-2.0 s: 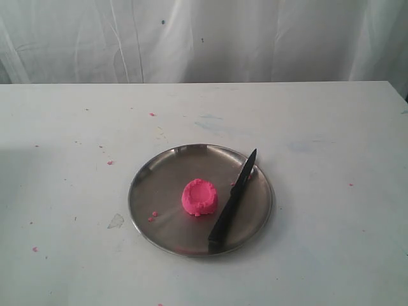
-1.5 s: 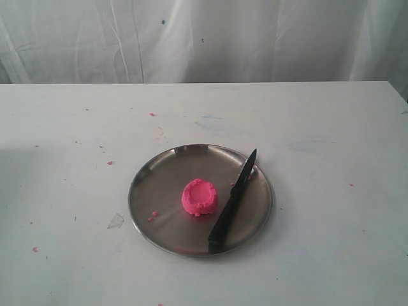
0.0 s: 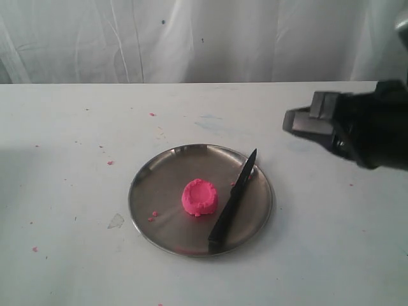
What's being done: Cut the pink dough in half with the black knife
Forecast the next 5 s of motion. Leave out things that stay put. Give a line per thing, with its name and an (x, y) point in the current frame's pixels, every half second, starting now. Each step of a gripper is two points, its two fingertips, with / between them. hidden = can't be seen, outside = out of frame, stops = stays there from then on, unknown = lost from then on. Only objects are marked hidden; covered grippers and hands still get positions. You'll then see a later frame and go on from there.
black knife: (233, 198) (233, 198) (233, 198) (233, 198) (229, 200) (230, 197) (237, 189) (246, 174) (256, 170) (259, 165) (265, 169)
right gripper: (285, 125)/(288, 117) (257, 181)/(260, 175) (240, 190)/(247, 180) (229, 193)/(240, 181) (220, 192)/(234, 181) (221, 190)/(232, 181) (233, 187)/(236, 181) (238, 167)/(240, 162) (247, 163)/(248, 157) (252, 161)/(253, 154) (259, 168)/(262, 161)

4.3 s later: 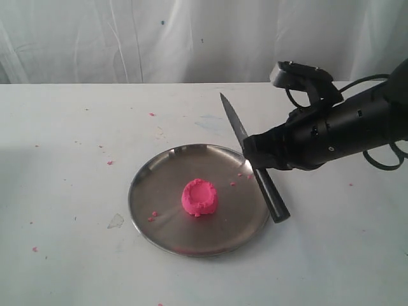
black knife: (256, 163) (264, 169) (264, 164) (245, 169) (235, 146) (232, 135) (228, 128) (224, 120) (221, 116) (219, 114) (212, 118)
left gripper: outside outside (37, 198)/(34, 203) (92, 127)/(87, 135) (147, 60)/(138, 73) (213, 46)/(195, 58) (223, 46)/(209, 54) (218, 45)/(212, 50) (220, 39)/(216, 43) (226, 28)/(221, 33) (228, 34)/(223, 39)
right gripper: (248, 158)/(249, 152) (258, 166)/(259, 159) (259, 170)/(263, 164) (246, 178)/(254, 172) (238, 159)/(244, 153) (236, 149)/(242, 143) (238, 153)/(251, 143) (240, 160)/(264, 145) (245, 162)/(271, 143) (251, 160)/(275, 138) (254, 177)/(275, 147)

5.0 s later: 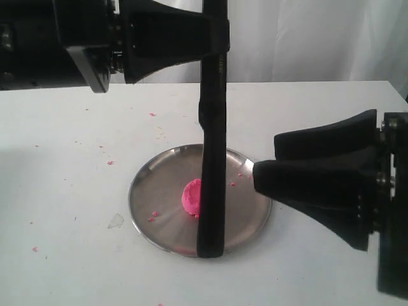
black knife: (212, 118) (213, 118) (215, 114) (215, 110) (218, 104) (234, 91) (263, 108) (258, 185) (239, 207) (254, 189) (255, 178)
left gripper: (228, 34)/(223, 39) (227, 35)/(223, 39) (229, 29)/(224, 33) (229, 25)/(224, 30) (230, 22)/(224, 27) (225, 26)/(210, 33) (178, 70)/(170, 65) (166, 102)/(160, 99) (192, 142)/(187, 140) (178, 111)/(171, 111) (121, 152)/(114, 152)
right gripper: (254, 177)/(275, 147) (228, 192)/(243, 161) (210, 178)/(223, 159) (207, 174)/(220, 161) (207, 167)/(218, 158) (222, 147)/(230, 140) (257, 157)/(265, 152) (274, 223)/(281, 217) (263, 237)/(270, 230) (278, 217)/(285, 210) (279, 207)/(286, 200)

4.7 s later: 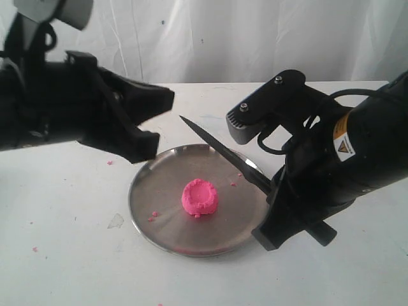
black knife: (260, 182) (252, 176) (245, 171) (242, 168) (242, 169) (239, 183) (234, 200) (227, 192) (225, 193) (224, 194) (222, 194)
left gripper: (172, 99)/(164, 100) (86, 188)/(81, 186) (19, 232)/(15, 229) (24, 129)/(20, 126) outside outside (78, 114)/(72, 111) (86, 109)/(81, 107) (81, 153)/(75, 150) (75, 197)/(70, 193) (93, 116)/(86, 113)
right gripper: (284, 209)/(291, 202) (276, 205)/(283, 198) (268, 201)/(275, 194) (264, 199)/(271, 192) (264, 200)/(271, 193) (260, 211)/(267, 205) (252, 224)/(259, 218) (245, 216)/(252, 210) (244, 218)/(251, 212) (243, 220)/(250, 213) (240, 220)/(247, 214)

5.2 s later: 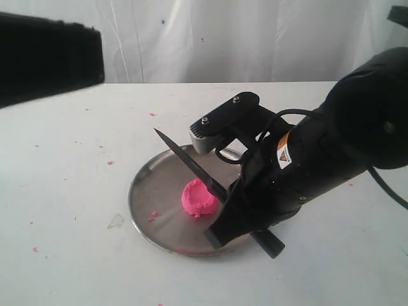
black knife: (221, 194) (221, 197) (219, 199) (218, 200) (216, 200) (216, 199) (217, 204) (217, 206) (217, 211) stops
left gripper: (102, 56)/(94, 54) (127, 120)/(124, 118) (152, 149)/(149, 146) (175, 160)/(173, 157) (182, 167)/(180, 161) (182, 166)/(180, 160) (185, 176)/(183, 170) (187, 183)/(185, 177) (182, 177)/(181, 172) (183, 179)/(182, 174) (186, 182)/(184, 177)
right gripper: (239, 220)/(246, 214) (240, 222)/(247, 216) (237, 223)/(244, 217) (234, 222)/(240, 216) (232, 222)/(238, 216) (231, 221)/(237, 215) (232, 223)/(238, 217) (232, 223)/(238, 217) (231, 228)/(238, 222) stops

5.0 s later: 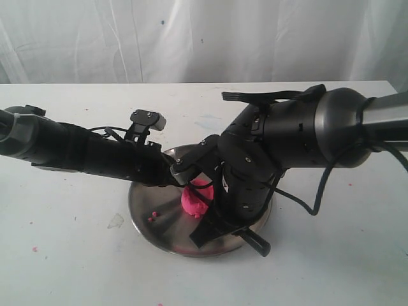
black knife: (216, 210) (217, 215) (217, 216) (218, 217) (222, 220) (233, 227) (238, 229) (240, 227) (237, 202) (246, 153) (262, 129)
left gripper: (186, 182)/(184, 177) (186, 182)/(184, 177) (184, 185)/(183, 180) (183, 172)/(183, 164) (175, 137)/(177, 128) (154, 104)/(155, 98) (148, 96)/(149, 91) (147, 99)/(148, 94) stops
right gripper: (231, 227)/(237, 221) (233, 234)/(239, 228) (233, 235)/(239, 229) (233, 236)/(239, 230) (237, 238)/(244, 233) (247, 244)/(253, 238) (252, 247)/(258, 241) (256, 244)/(261, 238) (254, 221)/(259, 215) (257, 177)/(263, 171) (258, 161)/(263, 156)

